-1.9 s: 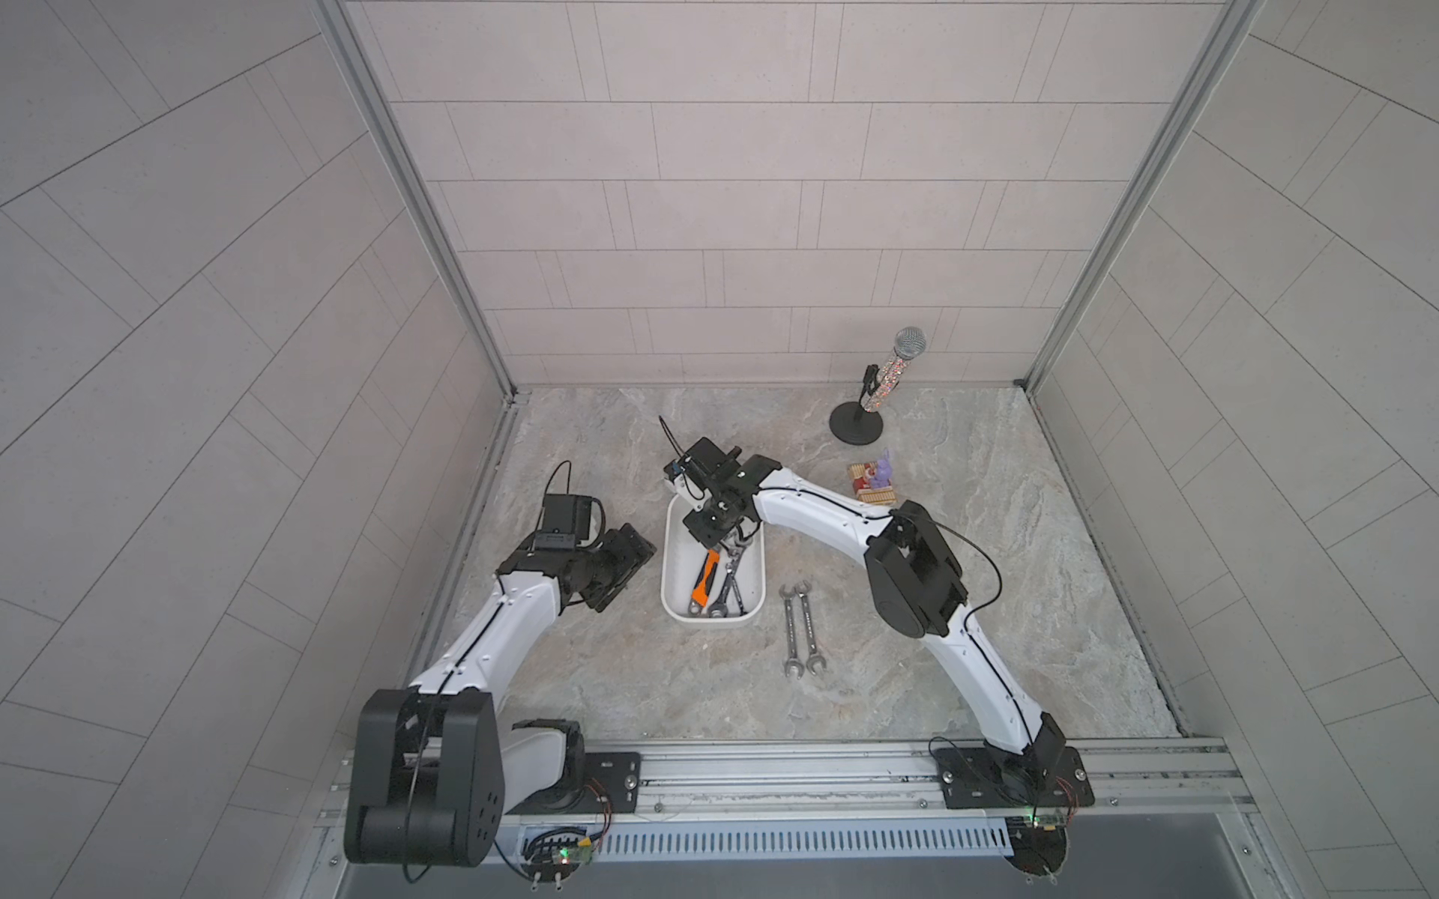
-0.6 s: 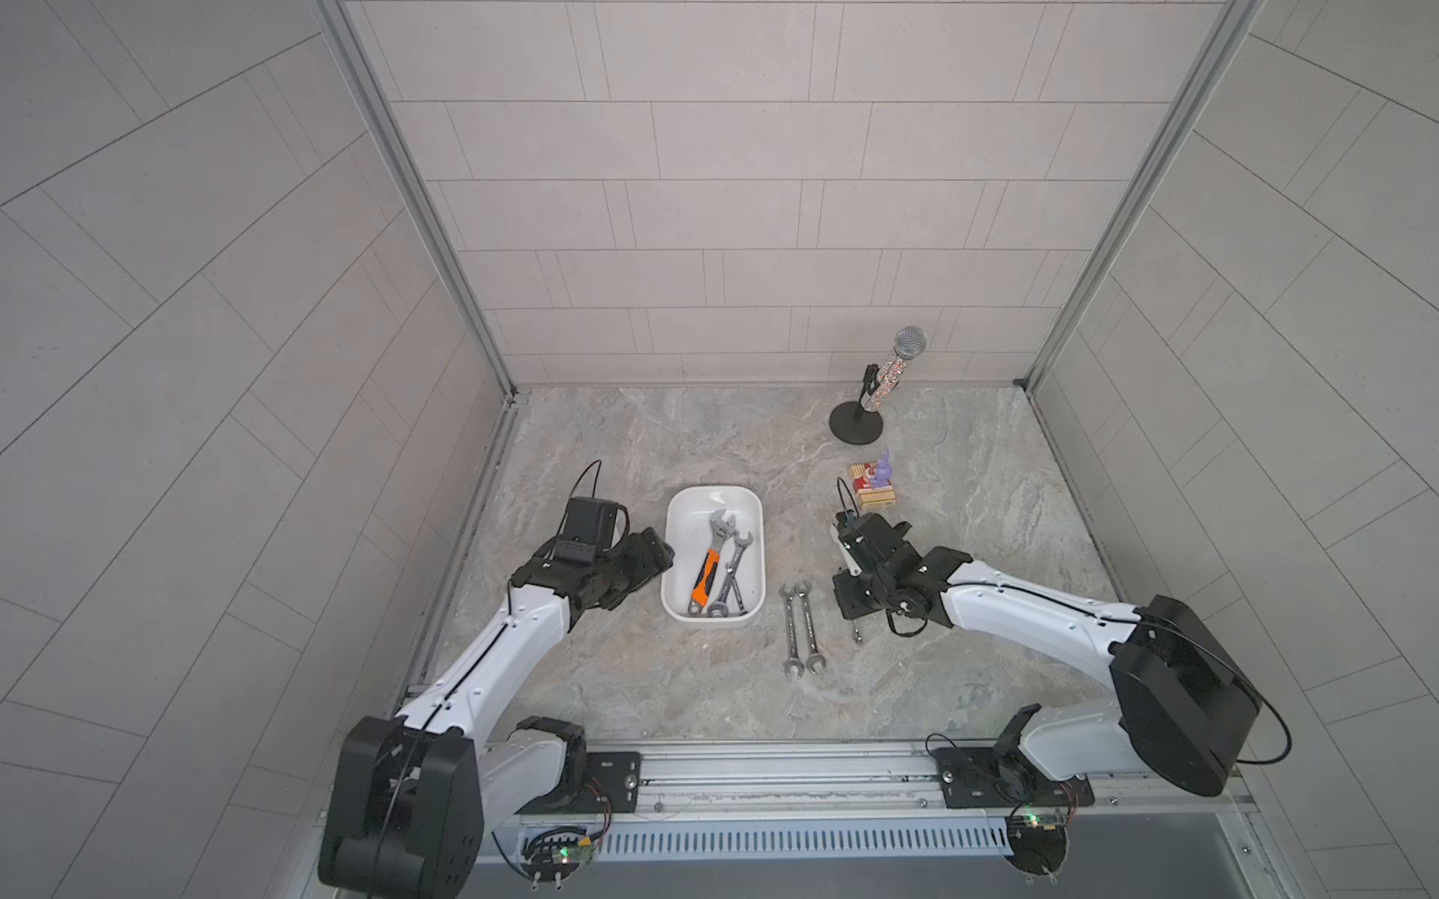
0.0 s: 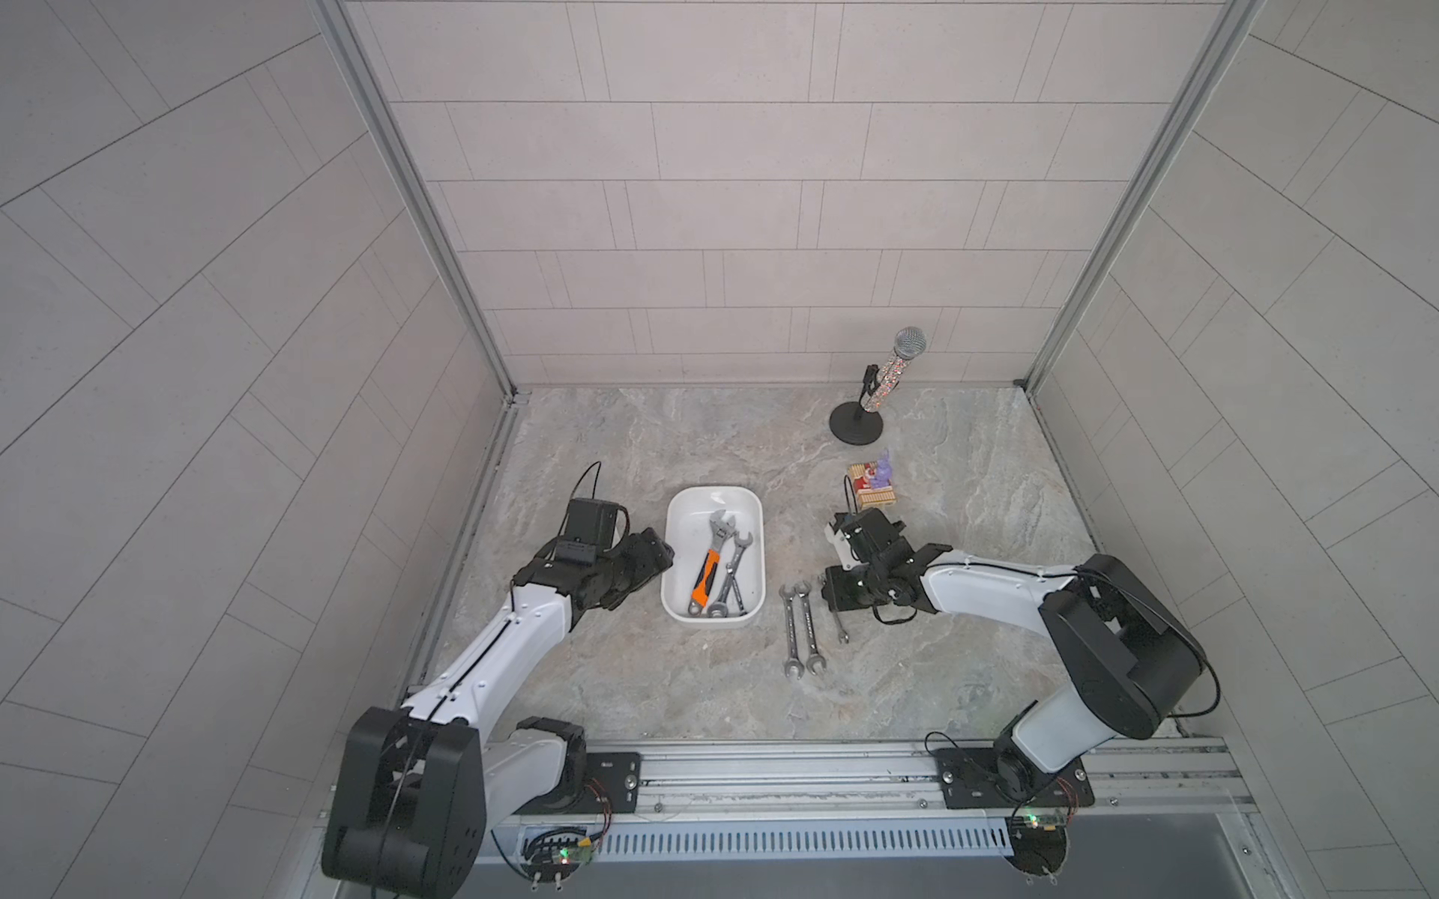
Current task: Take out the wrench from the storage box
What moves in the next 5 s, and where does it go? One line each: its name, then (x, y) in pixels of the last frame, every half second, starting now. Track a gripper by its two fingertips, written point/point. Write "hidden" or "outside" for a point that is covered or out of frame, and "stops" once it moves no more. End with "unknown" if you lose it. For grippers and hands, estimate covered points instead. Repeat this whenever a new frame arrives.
right gripper: (830, 607)/(841, 602) (835, 616)/(845, 612) (829, 616)/(842, 611) (844, 645)/(853, 641) (829, 646)/(838, 643) (805, 600)/(817, 608) (712, 564)/(733, 565) (695, 575)/(720, 573) stops

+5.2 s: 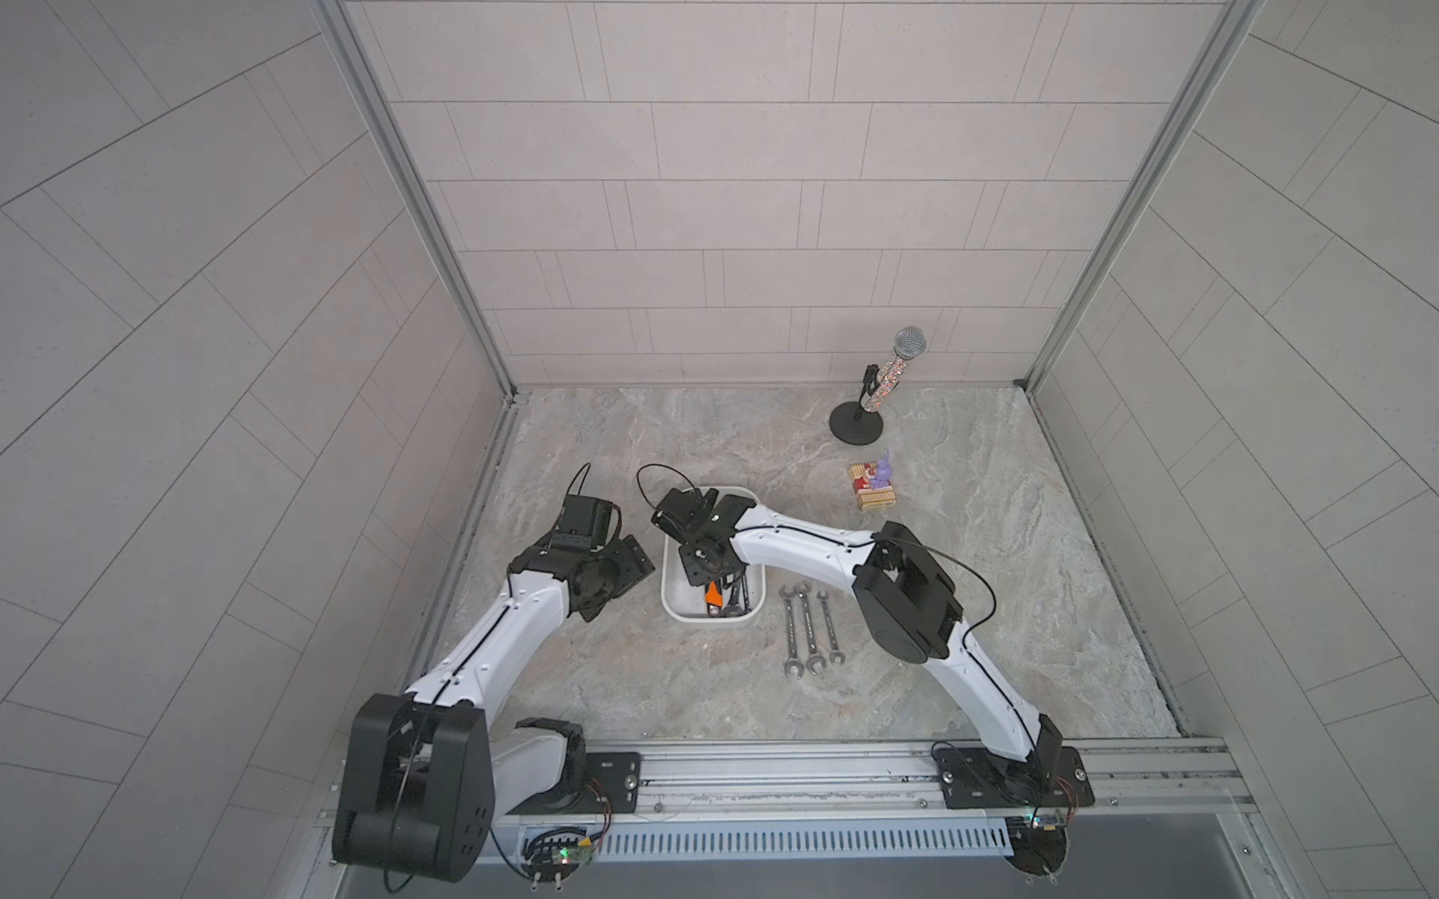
orange-handled adjustable wrench: (708, 564) (711, 563) (708, 547) (725, 525) (778, 524) (849, 588) (866, 616) stops
left gripper: (645, 555)/(652, 569) (645, 555)/(652, 569) (645, 554)/(652, 568) (645, 552)/(652, 565) (645, 549)/(652, 562) (653, 541)/(659, 555) (661, 541)/(666, 554) (668, 548)/(672, 562) (676, 564)/(678, 578) stops
right gripper: (697, 582)/(719, 575) (702, 580)/(722, 574) (701, 564)/(719, 557) (718, 544)/(736, 537) (771, 544)/(789, 537) (844, 608)/(862, 603) (859, 632)/(881, 627) (823, 622)/(847, 617) (732, 583)/(756, 576) (722, 571)/(747, 564) (722, 573)/(749, 564)

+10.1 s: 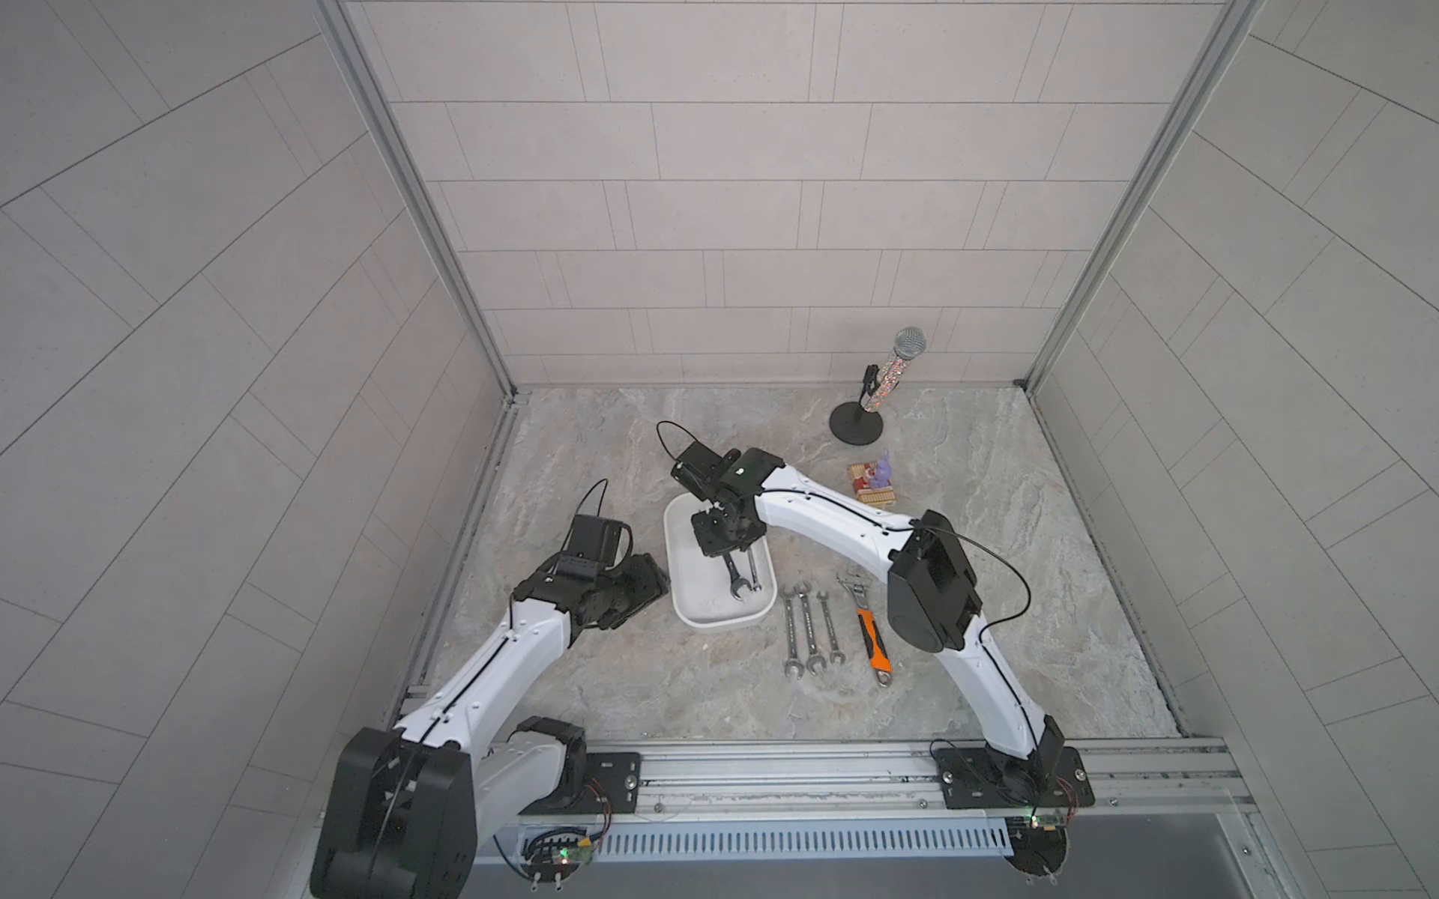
large silver wrench: (726, 553) (773, 518) (798, 503) (793, 517) (789, 527) stops
right gripper: (717, 553)/(733, 548) (764, 515)/(779, 512) (789, 498)/(805, 496) (784, 513)/(801, 510) (769, 528)/(787, 525) (749, 561)/(768, 554) (740, 591)/(760, 582) (735, 580)/(755, 572) (732, 574)/(751, 566) (724, 578)/(742, 566) (732, 565)/(748, 554)

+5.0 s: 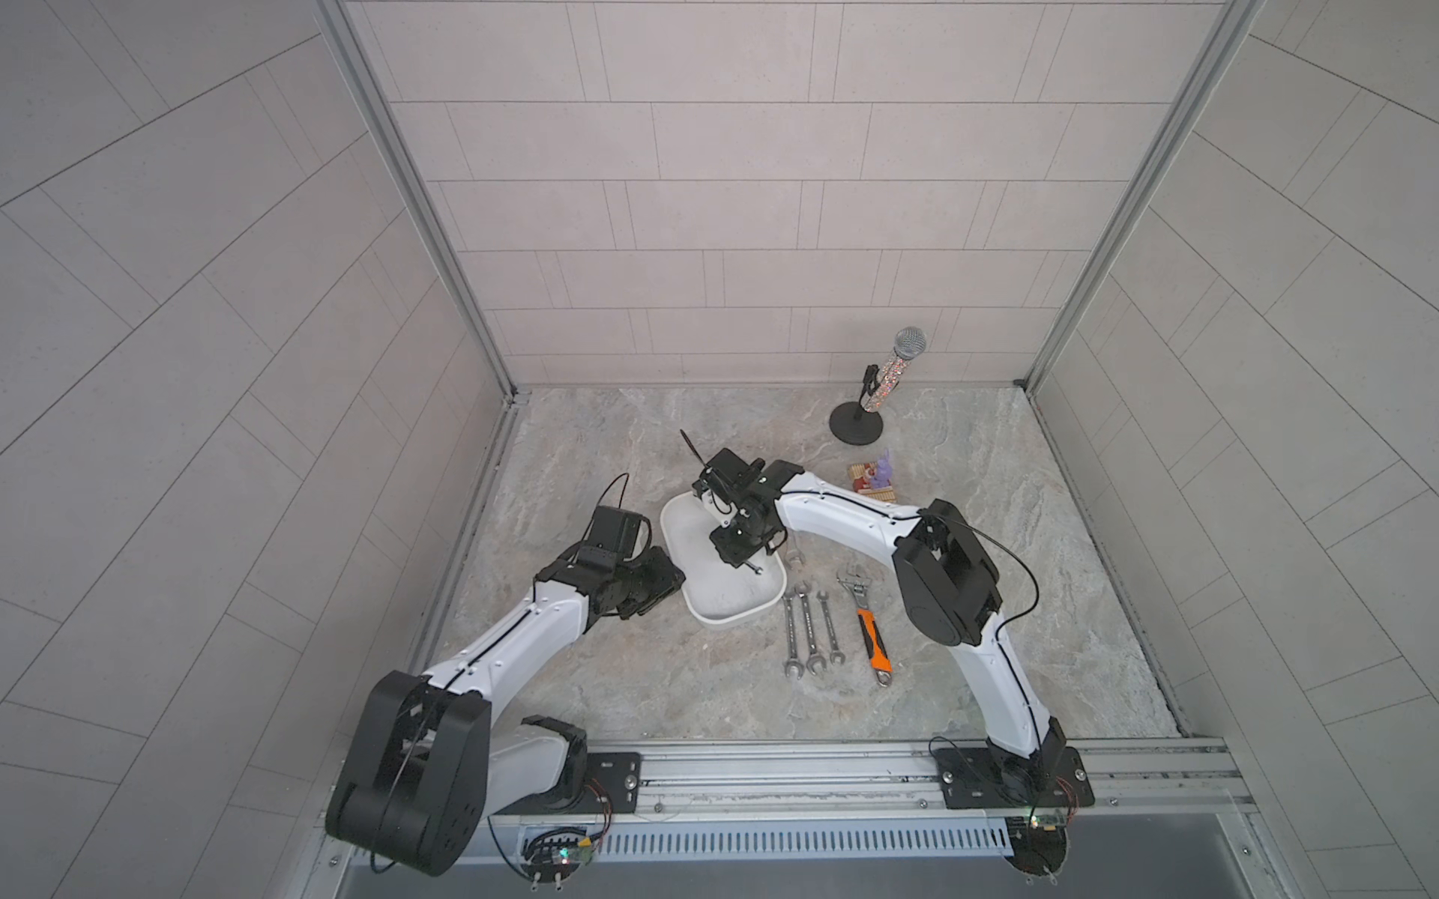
small silver wrench: (742, 553) (749, 553) (745, 556) (742, 560) (740, 562) (741, 562) (742, 562) (742, 560) (741, 556) (738, 541) (761, 524)
right gripper: (733, 564)/(749, 553) (737, 564)/(753, 553) (731, 555)/(748, 547) (725, 546)/(743, 540) (722, 549)/(740, 541) (729, 563)/(745, 554) (737, 575)/(751, 567) (737, 575)/(749, 568) (736, 569)/(747, 562) (731, 554)/(743, 548) (754, 535)/(766, 528)

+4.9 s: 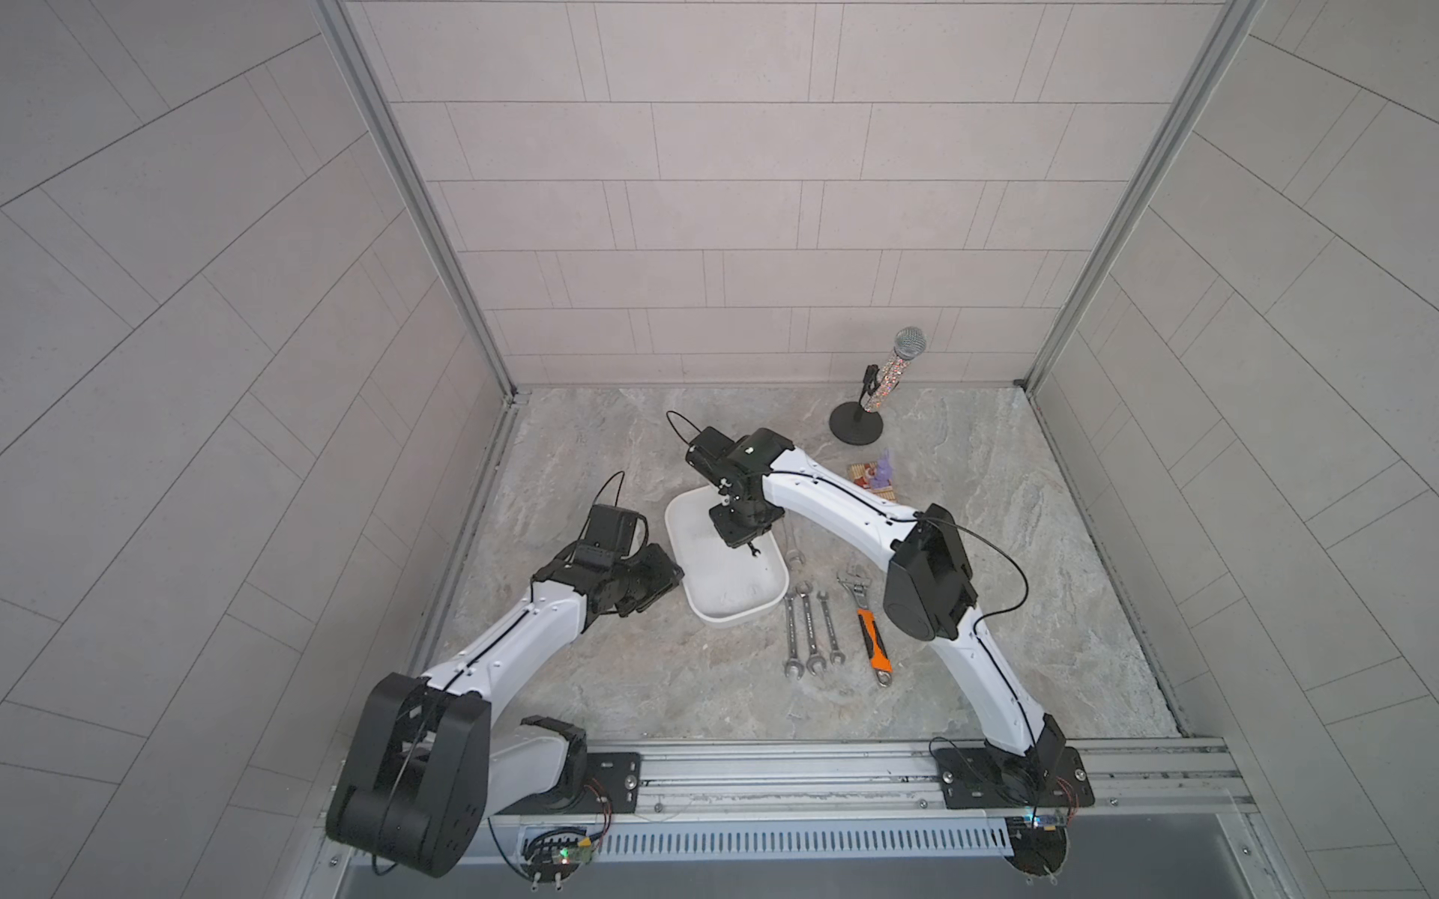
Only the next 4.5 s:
small silver wrench: (747, 530) (797, 512) (812, 516) (812, 524) hidden hidden (812, 526) stops
left gripper: (679, 566)/(681, 580) (679, 566)/(681, 580) (679, 565)/(681, 579) (681, 558)/(683, 571) (686, 545)/(688, 558) (679, 520)/(683, 542) (652, 485)/(660, 525) (642, 494)/(648, 531) (632, 502)/(635, 538) (625, 508)/(627, 542)
right gripper: (740, 544)/(751, 537) (792, 521)/(803, 515) (806, 524)/(818, 520) (797, 542)/(811, 537) (781, 564)/(797, 560) (799, 548)/(812, 561) (862, 485)/(867, 529) (888, 492)/(890, 533) (915, 499)/(913, 537) (933, 503)/(929, 539)

